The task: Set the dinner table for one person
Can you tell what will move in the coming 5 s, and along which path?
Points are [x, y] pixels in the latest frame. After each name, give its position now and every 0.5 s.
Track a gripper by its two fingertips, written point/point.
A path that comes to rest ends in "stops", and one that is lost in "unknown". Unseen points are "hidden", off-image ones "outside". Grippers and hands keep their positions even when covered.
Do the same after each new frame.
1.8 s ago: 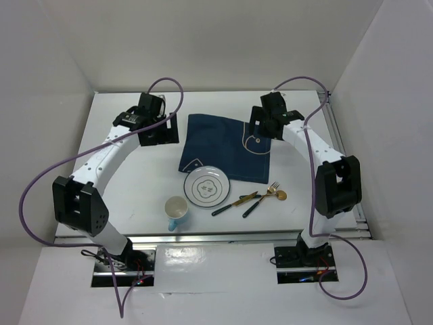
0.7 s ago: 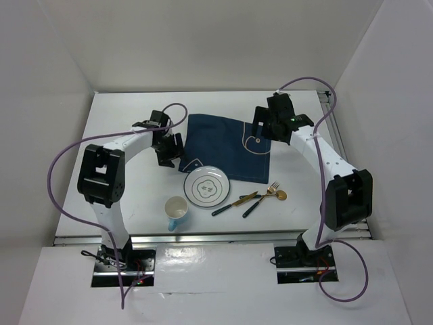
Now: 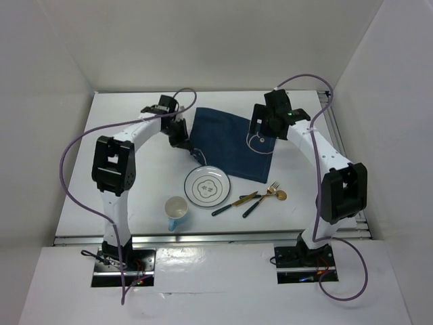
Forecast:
navy blue placemat with fish design: [232, 145] [234, 139] [235, 134] [232, 133] [223, 122] [182, 116] [164, 122] [206, 145] [212, 148] [213, 147] [212, 127]
robot's left gripper: [192, 149]/[192, 149] [210, 110]/[210, 110] [216, 106]/[216, 106] [216, 104]/[216, 104] [197, 83]/[197, 83] [127, 44]/[127, 44] [163, 48]/[163, 48] [154, 81]/[164, 72] [156, 161]/[169, 151] [170, 163]/[177, 157] [171, 126]/[171, 126]
robot's right gripper: [254, 131]/[275, 136] [250, 130]/[271, 131] [234, 154]/[253, 147] [242, 154]/[245, 153] [244, 114]/[244, 114] [191, 98]/[191, 98] [209, 104]/[209, 104] [247, 140]/[247, 140] [252, 134]/[252, 134] [252, 133]/[252, 133] [256, 119]/[256, 119]

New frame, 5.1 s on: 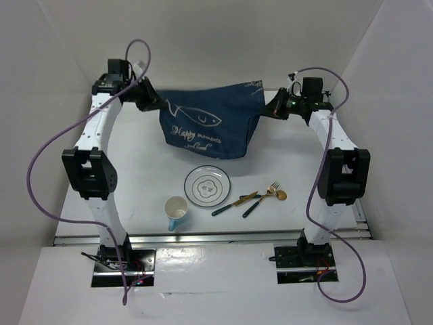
navy blue placemat with fish design: [211, 120] [212, 122] [222, 136] [222, 136] [218, 132] [212, 131] [208, 139] [208, 146] stops
robot's left gripper: [166, 106]/[166, 106] [158, 106]/[167, 101] [159, 125]/[163, 124] [178, 142]/[178, 142] [175, 144]/[175, 144] [168, 145]/[168, 145] [162, 155]/[162, 155] [160, 161]/[160, 160] [160, 163]/[160, 163] [146, 154]/[158, 149] [148, 145]/[163, 140]
robot's right gripper: [259, 113]/[259, 113] [259, 123]/[262, 126] [268, 127]/[274, 130] [262, 153]/[262, 153] [256, 150]/[256, 150] [250, 144]/[250, 144] [251, 151]/[251, 151] [252, 163]/[252, 163] [253, 165]/[253, 165] [242, 158]/[257, 162] [222, 188]/[235, 189]

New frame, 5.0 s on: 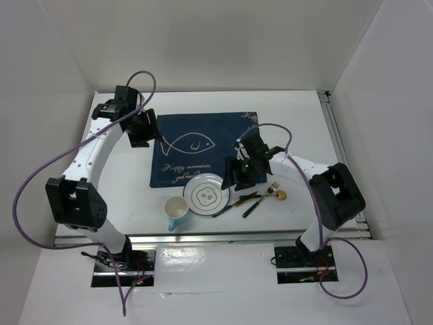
white plate with dark rim: [206, 194] [206, 194] [202, 193] [203, 165] [205, 144] [207, 147] [208, 148] hidden [208, 148] stops
light blue mug: [177, 211] [177, 211] [175, 213] [175, 213] [175, 213] [175, 213] [175, 213] [175, 213] [175, 213] [177, 210] [192, 180]
robot's left gripper: [148, 145]/[163, 140] [152, 152]/[166, 147] [154, 148]/[168, 144] [152, 149]/[167, 145] [149, 147]/[164, 143] [152, 180]/[167, 176] [148, 175]/[165, 171] [128, 149]/[145, 141] [122, 149]/[138, 139] stops
robot's right gripper: [222, 188]/[235, 189] [222, 196]/[229, 196] [223, 190]/[224, 190] [220, 166]/[221, 166] [223, 143]/[224, 144] [226, 147]/[227, 147] [224, 143]/[241, 148] [187, 175]/[206, 167] [180, 211]/[194, 199] [185, 205]/[186, 204] [197, 166]/[199, 165]

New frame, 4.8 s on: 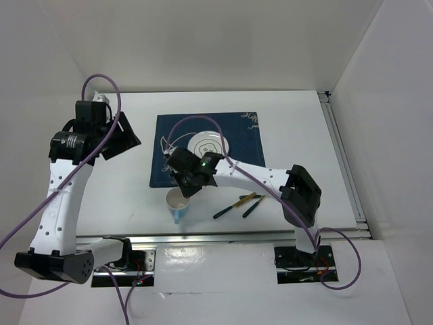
light blue mug: [178, 203] [214, 144] [238, 118] [245, 118] stops
gold knife with dark handle: [235, 204] [235, 204] [235, 204] [235, 204] [235, 204] [235, 204] [234, 203] [234, 193] [243, 170] [247, 155] [248, 158]
robot's left gripper: [122, 150]/[139, 141] [134, 157]/[149, 150] [161, 170]/[177, 166] [180, 183]/[196, 182] [195, 192]/[213, 197] [215, 204]/[228, 212] [219, 204]/[227, 210] [220, 206]/[220, 206] [247, 174]/[247, 174] [242, 161]/[242, 161] [241, 165]/[247, 164]
robot's right gripper: [186, 194]/[187, 192] [228, 119]/[229, 119] [249, 119]/[251, 119] [253, 118]/[255, 118] [243, 110]/[262, 114] [276, 117]/[297, 127] [286, 130]/[307, 140] [291, 129]/[311, 140] [293, 130]/[313, 141] [291, 151]/[311, 162] [287, 161]/[307, 172]

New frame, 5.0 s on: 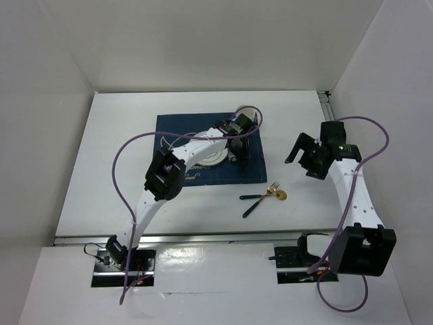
gold fork with dark handle: [261, 199] [261, 199] [261, 199] [257, 197] [259, 193] [215, 165] [174, 144] [175, 146] [179, 148] stops
gold spoon with dark handle: [264, 196] [264, 196] [264, 196] [255, 190] stops
robot's left gripper: [240, 165]/[247, 164] [233, 153]/[244, 152] [202, 156]/[214, 156] [196, 156]/[208, 156] [195, 155]/[207, 156] [187, 139]/[200, 139] [148, 130]/[161, 125] [163, 143]/[177, 139] stops
robot's right gripper: [286, 161]/[306, 173] [260, 185]/[278, 195] [243, 203]/[257, 210] [248, 207]/[251, 209] [252, 203]/[256, 205] [226, 178]/[230, 178] [168, 156]/[172, 156] [173, 158]/[177, 159] [178, 148]/[188, 149] [234, 186]/[251, 195] [239, 185]/[252, 194]

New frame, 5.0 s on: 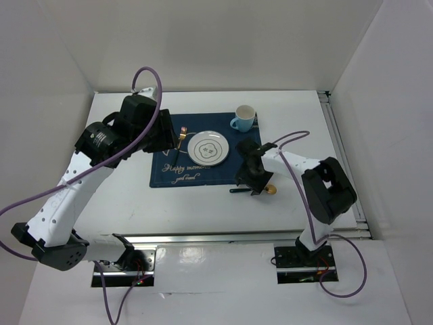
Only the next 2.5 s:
gold spoon with dark handle: [254, 190] [255, 181] [255, 172] [242, 160] stops
robot's right gripper: [239, 185]/[252, 194] [252, 197]/[254, 199] [251, 175]/[254, 176] [237, 161]/[240, 161] [236, 157]/[247, 158] [283, 133]/[304, 145]

